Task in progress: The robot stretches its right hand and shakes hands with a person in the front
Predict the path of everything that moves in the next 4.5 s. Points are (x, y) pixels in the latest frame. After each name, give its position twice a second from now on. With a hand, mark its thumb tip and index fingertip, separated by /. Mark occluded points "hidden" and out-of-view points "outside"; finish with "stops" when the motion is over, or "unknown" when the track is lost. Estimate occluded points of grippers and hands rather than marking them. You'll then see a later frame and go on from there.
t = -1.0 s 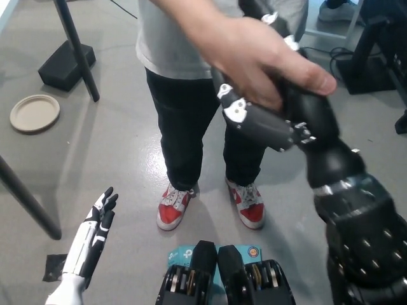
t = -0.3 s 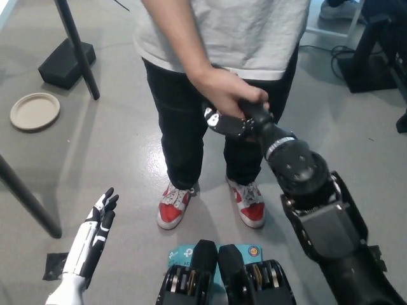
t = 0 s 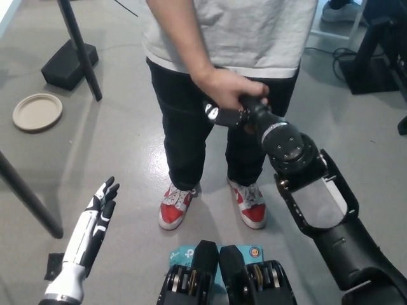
left robot hand: (113, 202)/(113, 177) (112, 198)/(112, 174) (112, 198)/(112, 174) (113, 195)/(113, 171) (114, 191)/(114, 167) (114, 189)/(114, 164) (114, 189)/(114, 165) (115, 184)/(116, 159) (114, 198)/(114, 175) (114, 198)/(114, 174)
right robot hand: (205, 103)/(216, 67) (190, 51)/(210, 1) (206, 57)/(235, 0) (212, 81)/(229, 35) (217, 89)/(229, 51) (216, 100)/(236, 43) (270, 136)/(307, 57) (310, 189)/(345, 128) (303, 213)/(334, 157) (300, 215)/(331, 158)
person's hand: (266, 90)/(259, 121) (288, 53)/(273, 81) (331, 71)/(299, 102) (299, 78)/(281, 113) (283, 78)/(272, 116) (293, 67)/(270, 124) (230, 62)/(226, 130) (156, 79)/(147, 100) (64, 69)/(56, 78) outside

